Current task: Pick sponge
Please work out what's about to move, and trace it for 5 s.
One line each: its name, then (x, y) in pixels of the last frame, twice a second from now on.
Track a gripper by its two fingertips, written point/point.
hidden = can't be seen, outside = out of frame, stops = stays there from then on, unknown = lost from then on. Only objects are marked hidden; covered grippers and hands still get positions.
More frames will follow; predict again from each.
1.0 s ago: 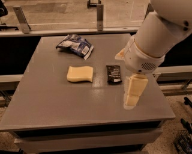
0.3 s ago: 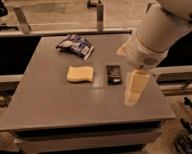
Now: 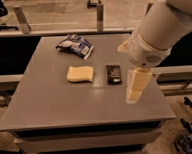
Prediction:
robot gripper: (131, 102)/(118, 50) (128, 99)/(115, 50) (121, 99)/(108, 56) (114, 99)/(101, 60) (107, 97)/(93, 60) (99, 96)/(85, 61) (95, 93)/(80, 60) (92, 89)/(76, 57) (94, 87)/(77, 57) (93, 85)/(81, 63) (91, 81)/(85, 67)

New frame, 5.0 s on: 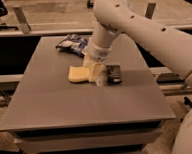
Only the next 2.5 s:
yellow sponge: (81, 74) (79, 70) (77, 66) (75, 61) (74, 58) (73, 57)
robot gripper: (91, 81)/(85, 67) (89, 76)/(83, 63) (87, 71)/(80, 59) (85, 67)/(78, 54) (84, 64)/(77, 51) (84, 63)/(76, 50)

